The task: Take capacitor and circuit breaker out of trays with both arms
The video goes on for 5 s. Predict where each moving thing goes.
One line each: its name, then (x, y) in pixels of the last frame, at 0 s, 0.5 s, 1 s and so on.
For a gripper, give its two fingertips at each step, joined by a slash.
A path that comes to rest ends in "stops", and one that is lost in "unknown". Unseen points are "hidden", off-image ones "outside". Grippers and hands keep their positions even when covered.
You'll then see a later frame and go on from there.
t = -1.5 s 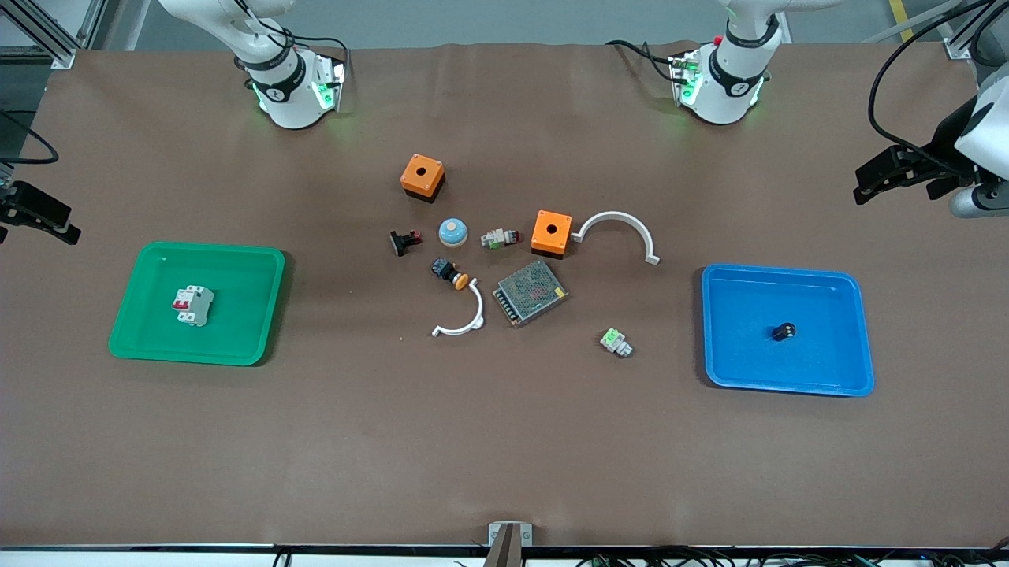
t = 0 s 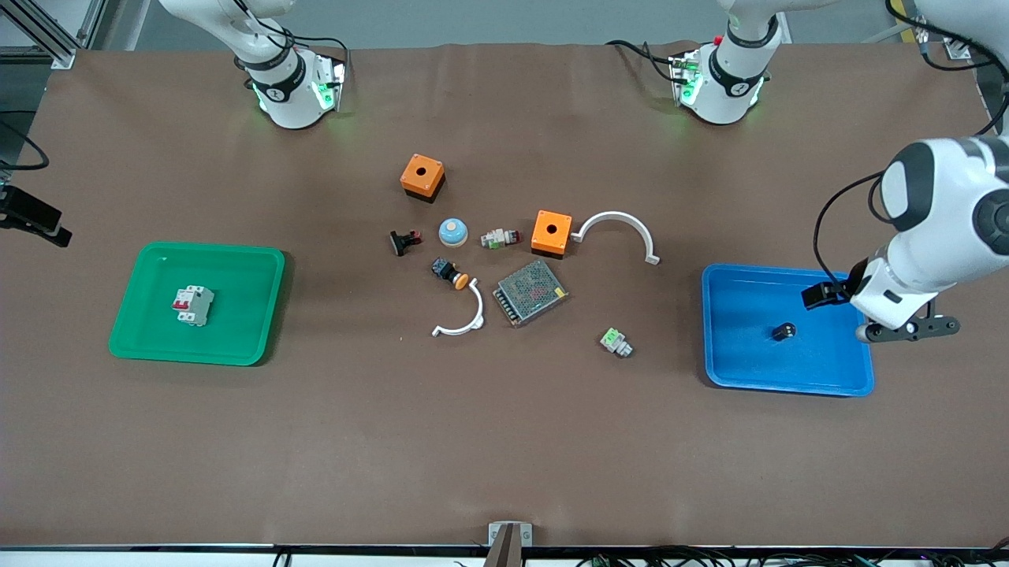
white and red circuit breaker: (192, 304) (192, 304) (192, 304) (192, 304) (192, 304) (192, 304) (192, 304) (196, 305) (229, 308) (337, 299) (385, 305)
small black capacitor: (784, 331) (784, 331) (784, 331) (784, 331) (784, 331) (784, 331) (774, 330) (736, 322) (644, 301) (595, 293) (596, 289)
robot's left gripper: (809, 305)/(860, 299) (798, 322)/(843, 316) (776, 336)/(817, 331) (770, 337)/(805, 332) (770, 335)/(799, 331) (775, 333)/(790, 332) (773, 340)/(789, 339) (728, 328)/(745, 326) (642, 307)/(657, 304) (599, 298)/(613, 294) (602, 289)/(616, 284)
robot's right gripper: (0, 238)/(67, 241) (32, 256)/(90, 262) (81, 292)/(131, 299) (128, 303)/(172, 307) (155, 296)/(195, 299) (168, 300)/(202, 302) (178, 301)/(196, 302) (181, 303)/(198, 304) (209, 307)/(227, 308) (331, 288)/(349, 290) (377, 299)/(394, 302)

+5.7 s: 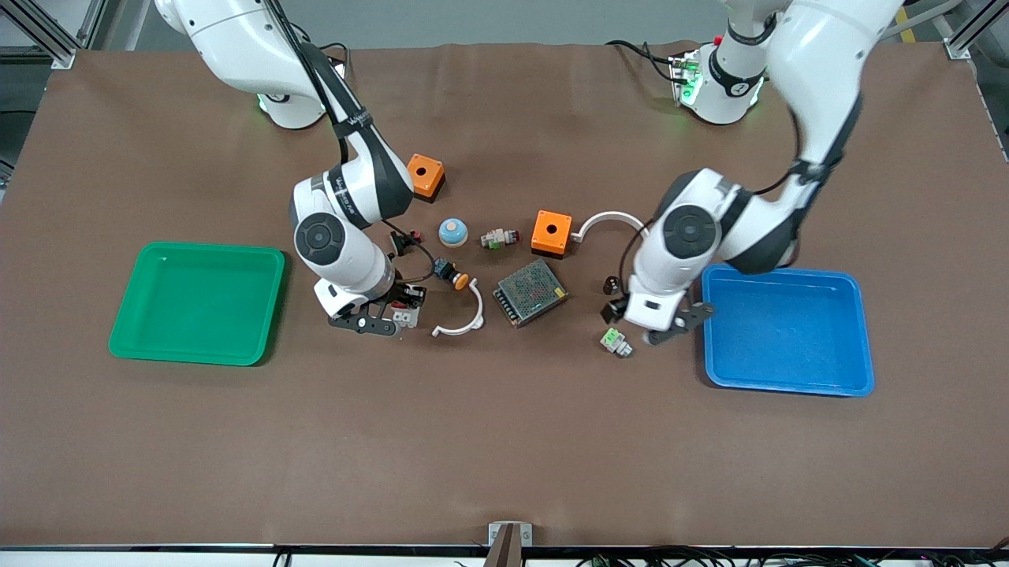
robot's left gripper: (617, 320)/(656, 300) (703, 348)/(747, 322) (781, 315)/(834, 292) (838, 260)/(900, 250) (883, 220)/(950, 216) (873, 206)/(940, 202) (860, 202)/(926, 199) stops
robot's right gripper: (397, 302)/(414, 304) (406, 305)/(422, 307) (400, 307)/(424, 310) (334, 301)/(378, 309) (199, 266)/(252, 267) (103, 258)/(168, 244) (17, 258)/(88, 239) outside/(65, 240) (11, 253)/(84, 245) (7, 255)/(80, 247) (7, 264)/(75, 254)

